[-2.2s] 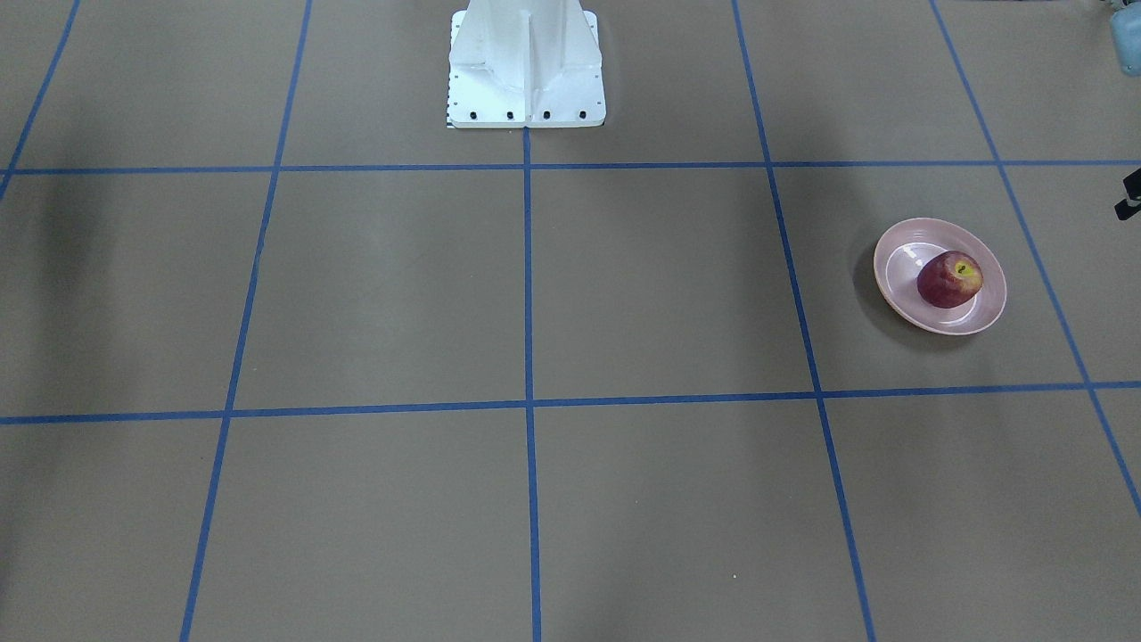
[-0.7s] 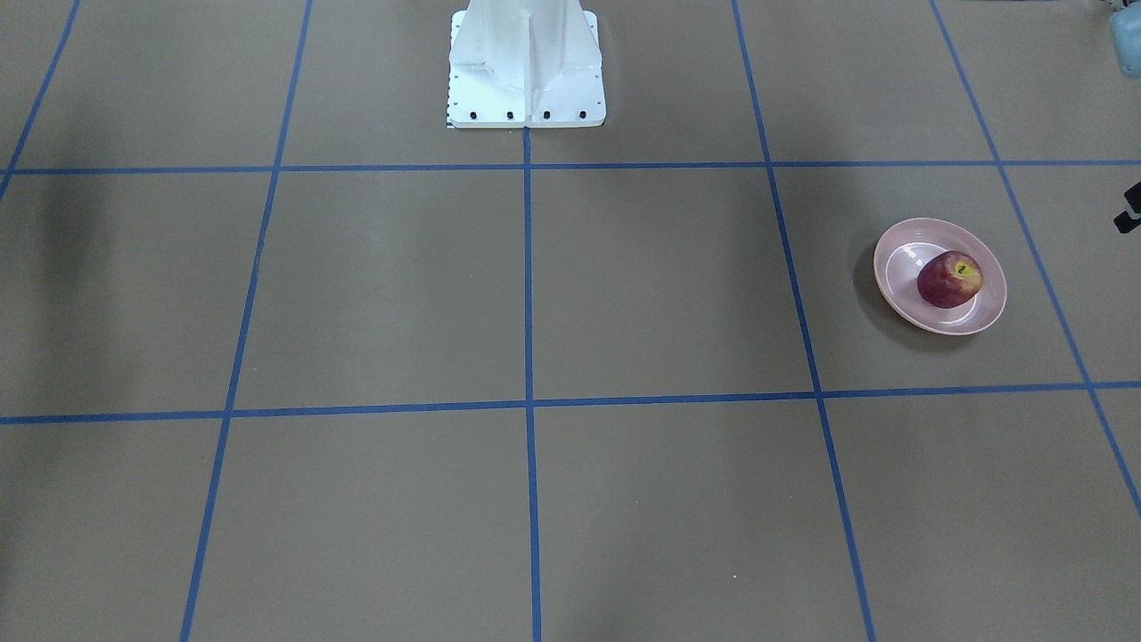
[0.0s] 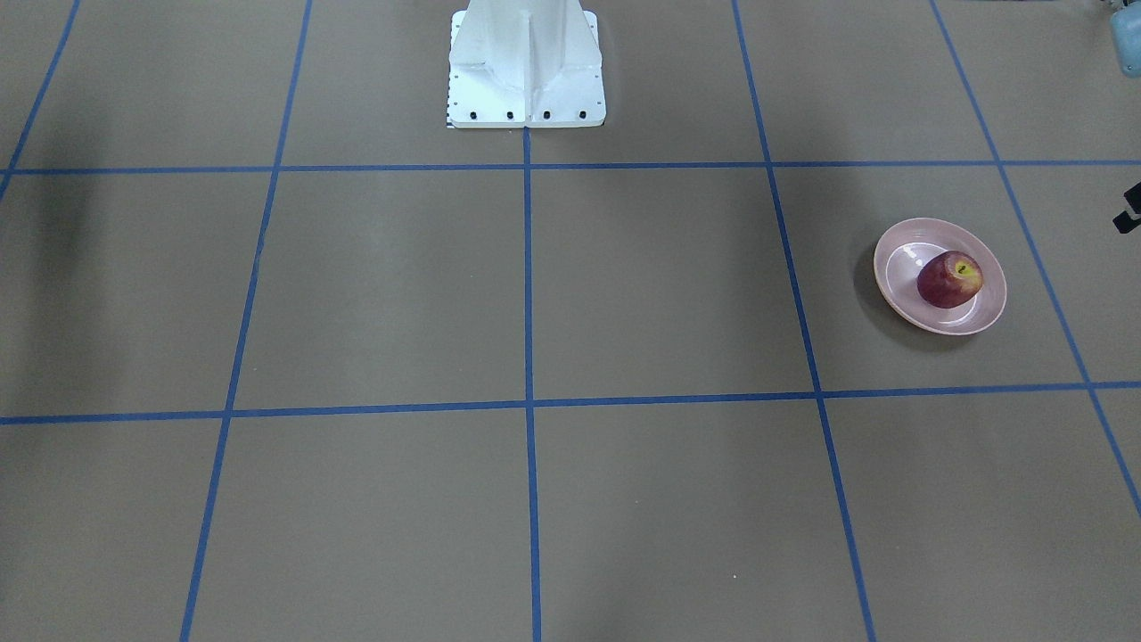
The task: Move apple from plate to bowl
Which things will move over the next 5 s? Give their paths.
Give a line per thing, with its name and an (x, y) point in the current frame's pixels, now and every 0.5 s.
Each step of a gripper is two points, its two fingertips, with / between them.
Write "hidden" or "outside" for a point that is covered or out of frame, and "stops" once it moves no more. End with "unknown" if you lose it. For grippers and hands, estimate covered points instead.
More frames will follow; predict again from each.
small pink bowl: hidden hidden hidden hidden hidden hidden hidden hidden hidden (77, 345) (246, 366)
robot's right gripper: outside outside outside outside outside outside outside outside outside (5, 354)/(3, 354) (261, 358)/(259, 357)

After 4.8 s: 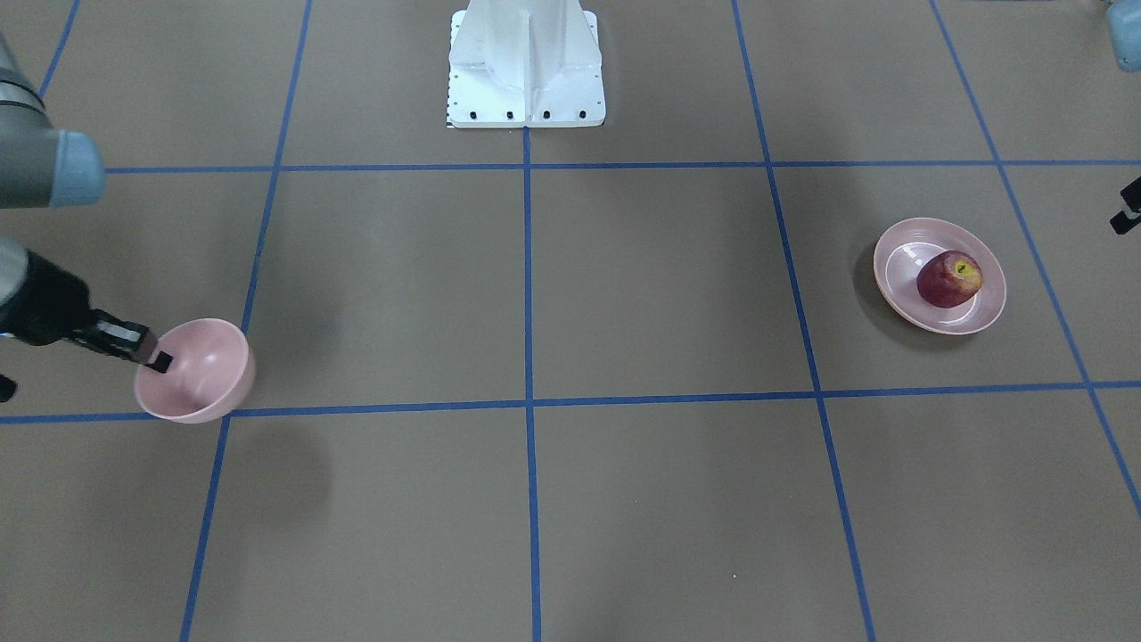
small pink bowl: (194, 369) (350, 358) (496, 348) (507, 348) (517, 348) (528, 348) stops
robot's left gripper: outside/(1120, 229) outside/(1104, 236) outside/(1100, 236) outside/(1098, 238) outside/(1098, 239) outside/(1097, 238) (1125, 234)/(1060, 235) (1026, 236)/(969, 243) (991, 249)/(934, 255) (983, 267)/(927, 274) (976, 281)/(922, 287)
robot's right gripper: (170, 364)/(168, 364) (393, 330)/(390, 330) (464, 342)/(461, 342) (481, 351)/(478, 350) (494, 340)/(492, 339) (509, 339)/(488, 334) (494, 324)/(436, 310) (374, 308)/(316, 296) (339, 303)/(282, 291) stops

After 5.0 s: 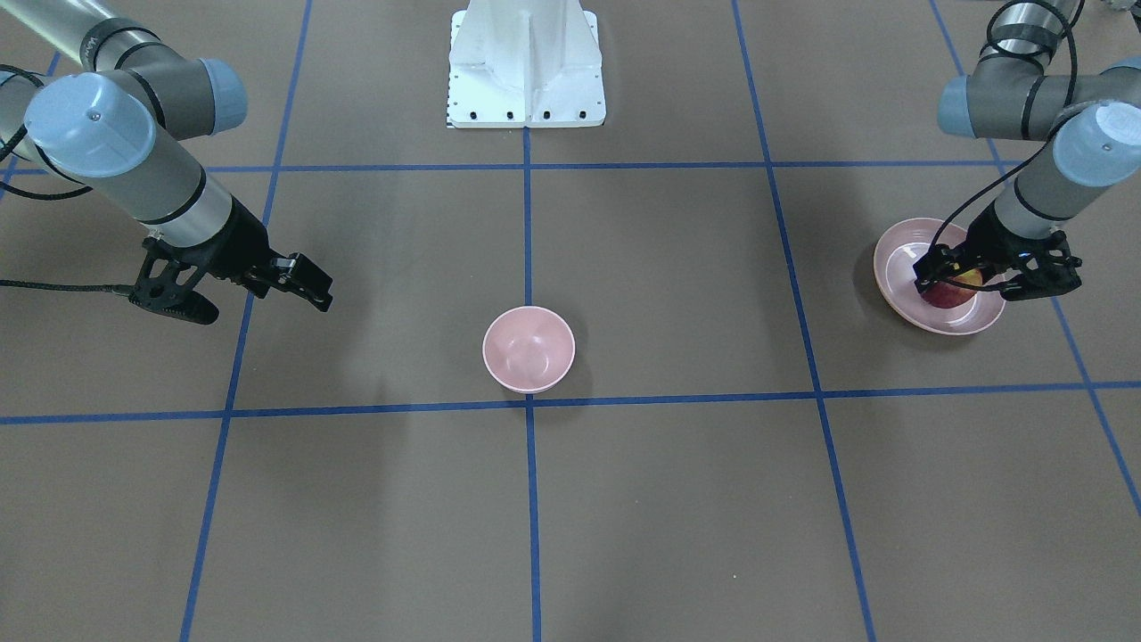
red apple: (950, 278) (947, 278) (825, 294) (689, 311) (567, 328) (544, 338) (526, 347) stops
robot's left gripper: (977, 280)/(922, 286) (965, 284)/(918, 290) (903, 268)/(855, 275) (722, 283)/(669, 301) (593, 323)/(537, 344) (556, 344)/(501, 363) (555, 344)/(501, 362) (558, 343)/(505, 361) (560, 339)/(498, 360) (570, 326)/(504, 346) (748, 268)/(677, 276)
robot's right gripper: (332, 305)/(275, 293) (334, 305)/(277, 293) (331, 304)/(275, 292) (264, 300)/(206, 289) (128, 280)/(65, 276) (72, 267)/(6, 270) (72, 268)/(6, 271) (73, 269)/(7, 272) (73, 271)/(7, 274) (74, 274)/(7, 277) (59, 280)/outside

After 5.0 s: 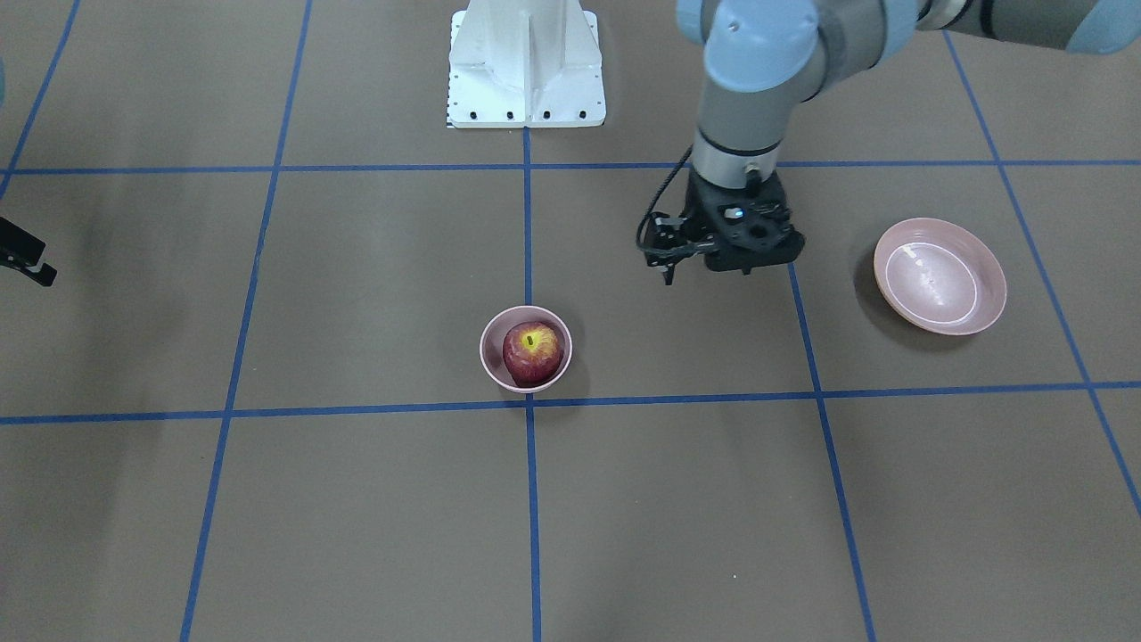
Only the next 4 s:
robot's left gripper: (737, 271)/(666, 279) (949, 250)/(872, 247) (1093, 269)/(1016, 257) outside/(1119, 283) outside/(1132, 271) outside/(1131, 275) outside/(1129, 277) outside/(1123, 272) outside/(1121, 271)
robot's right gripper: (61, 279)/outside (10, 296)/outside outside outside outside outside outside outside outside

